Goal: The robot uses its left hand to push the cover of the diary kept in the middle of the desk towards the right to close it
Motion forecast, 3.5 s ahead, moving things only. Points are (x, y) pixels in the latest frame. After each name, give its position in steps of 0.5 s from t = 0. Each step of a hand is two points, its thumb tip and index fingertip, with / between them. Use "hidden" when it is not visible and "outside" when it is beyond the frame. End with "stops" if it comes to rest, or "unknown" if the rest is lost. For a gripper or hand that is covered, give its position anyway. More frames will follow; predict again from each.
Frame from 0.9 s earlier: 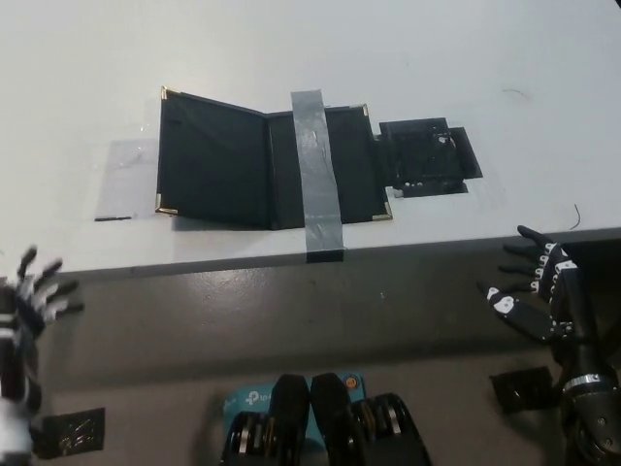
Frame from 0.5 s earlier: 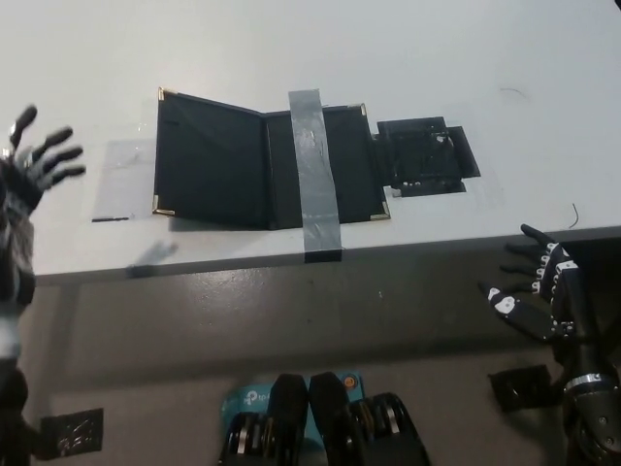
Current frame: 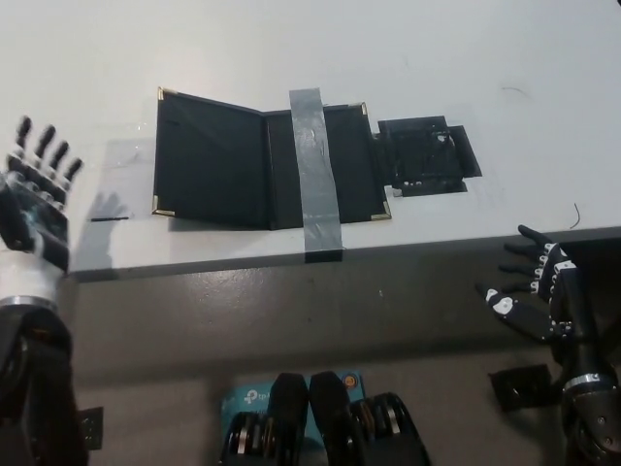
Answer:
black USC diary: (271, 163) (271, 163) (276, 163) (315, 159) (326, 161) stops
left robot hand: (0, 167)/(26, 118) (53, 184)/(113, 184) (103, 188)/(159, 195) (219, 156)/(257, 170) (315, 163)/(311, 164) (360, 211)/(332, 178) (245, 271)/(229, 222) (0, 328)/(17, 316)

